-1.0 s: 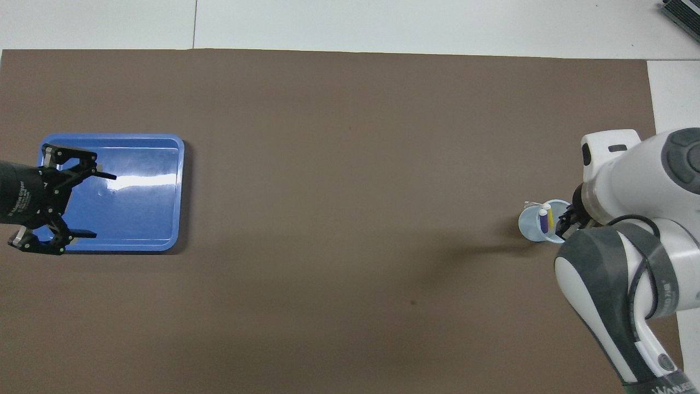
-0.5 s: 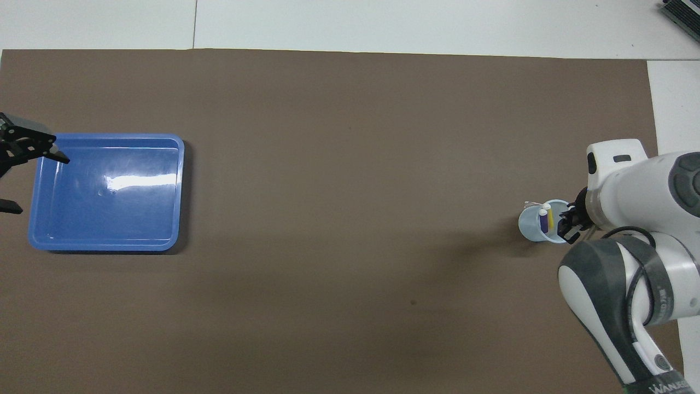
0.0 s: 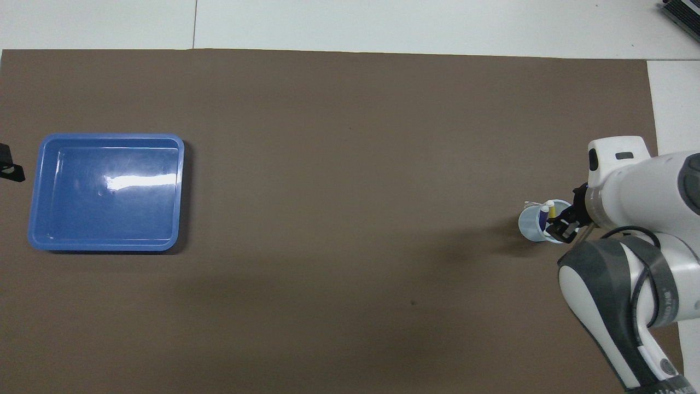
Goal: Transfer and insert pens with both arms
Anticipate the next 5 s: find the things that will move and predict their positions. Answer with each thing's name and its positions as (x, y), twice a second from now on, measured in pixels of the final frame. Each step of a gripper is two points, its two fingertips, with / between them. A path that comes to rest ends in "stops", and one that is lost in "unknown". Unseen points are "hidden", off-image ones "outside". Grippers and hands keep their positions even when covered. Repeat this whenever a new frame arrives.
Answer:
robot's left gripper: (11, 174)/outside (18, 176)/outside (25, 178)/outside (25, 185)/outside (34, 188)/outside stops
robot's right gripper: (580, 193)/(557, 220) (599, 188)/(553, 220) (612, 178)/(563, 200) (609, 176)/(557, 190) (606, 176)/(554, 189) (611, 178)/(559, 190) (629, 174)/(573, 185) (650, 172)/(593, 180) (650, 173)/(593, 181) (654, 173)/(597, 180) (658, 171)/(600, 178)

